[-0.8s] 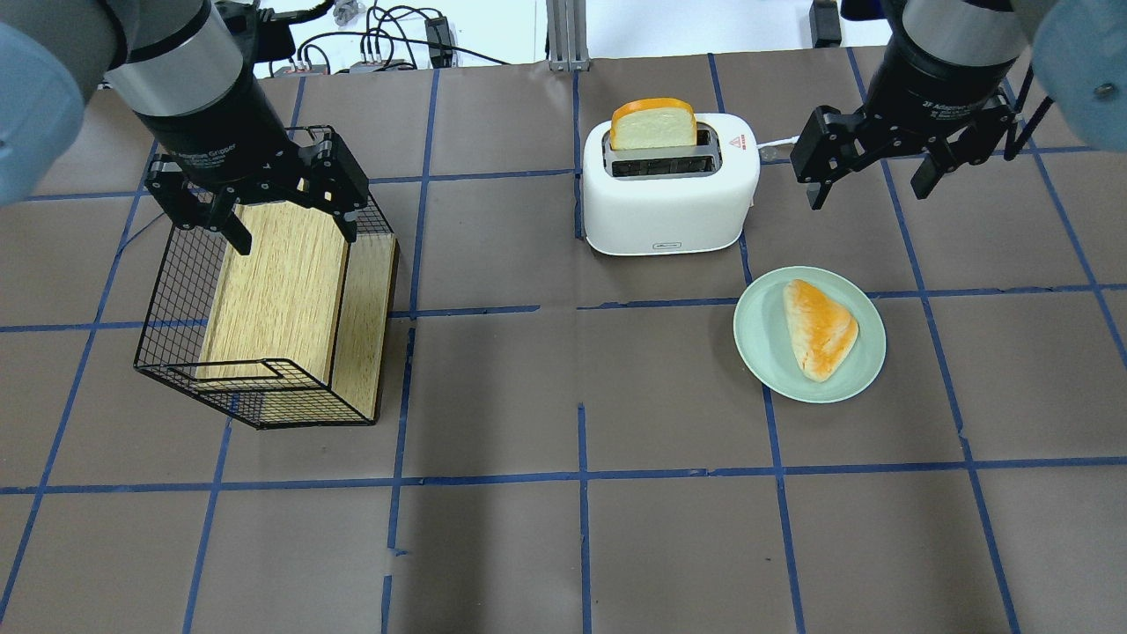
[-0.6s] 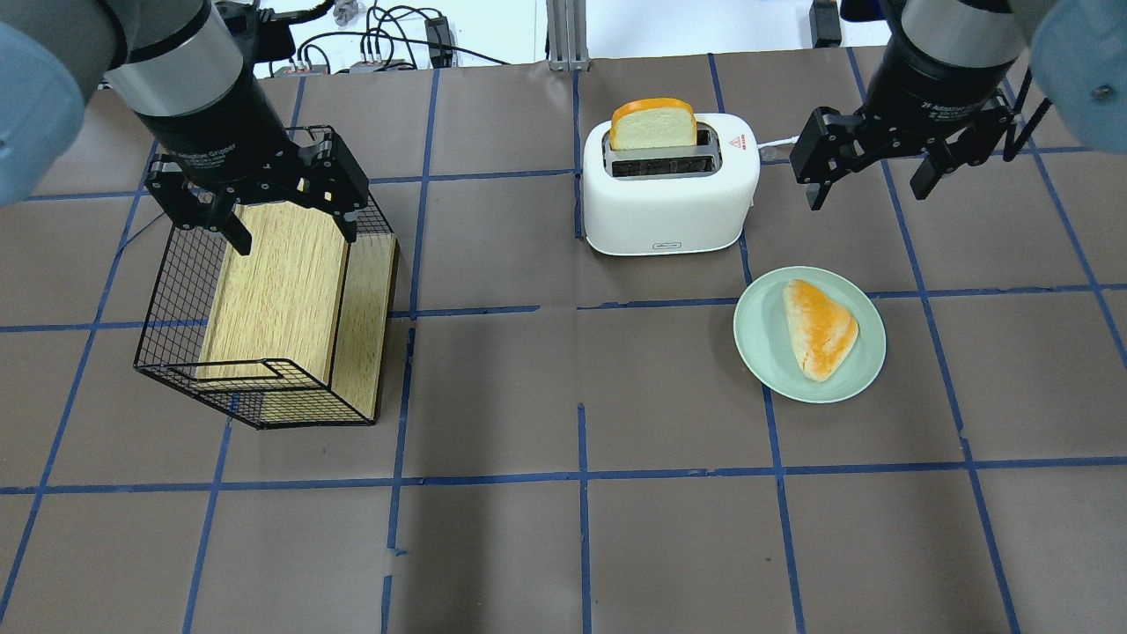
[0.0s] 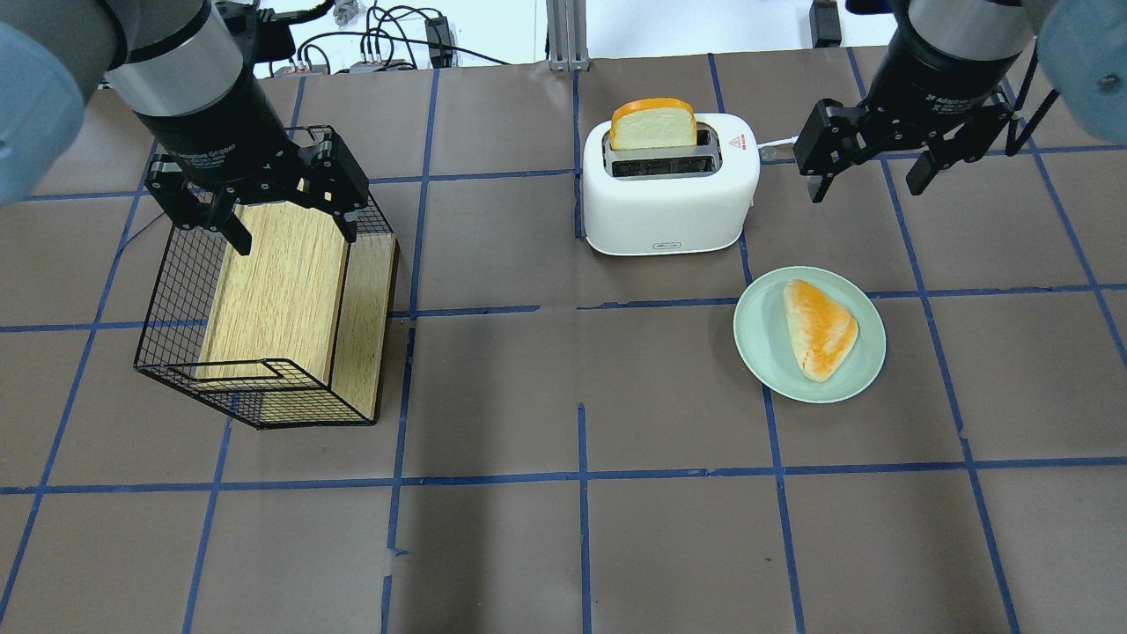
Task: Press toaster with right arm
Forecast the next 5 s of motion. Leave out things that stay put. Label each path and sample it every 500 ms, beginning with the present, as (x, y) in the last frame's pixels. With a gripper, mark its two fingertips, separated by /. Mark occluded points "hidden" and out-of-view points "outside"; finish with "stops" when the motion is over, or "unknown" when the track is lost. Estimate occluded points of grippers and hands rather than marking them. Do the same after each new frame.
robot's right gripper: (816, 195)/(907, 188) (844, 154)/(902, 157) (836, 124)/(836, 124) (797, 120)/(797, 120) (779, 135)/(780, 135) (774, 145)/(774, 145) (771, 152)/(771, 153) (768, 161)/(768, 161) stops

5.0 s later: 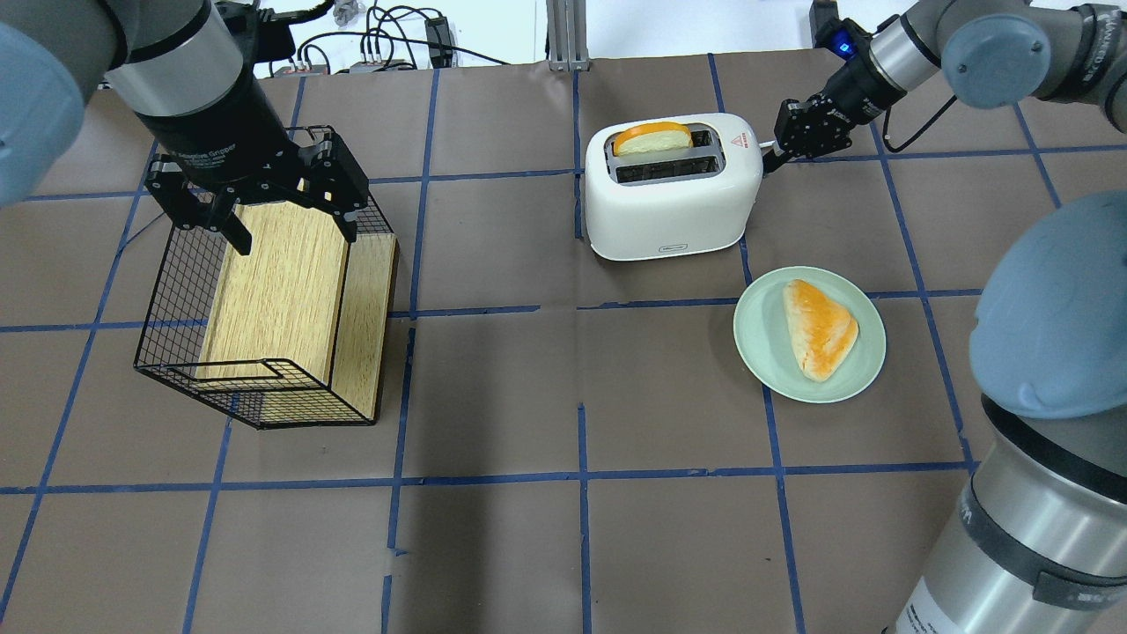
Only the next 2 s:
robot's right gripper: (767, 166)/(767, 166) (781, 113)/(823, 110) (795, 68)/(867, 48) (814, 144)/(902, 125) (822, 195)/(912, 173)

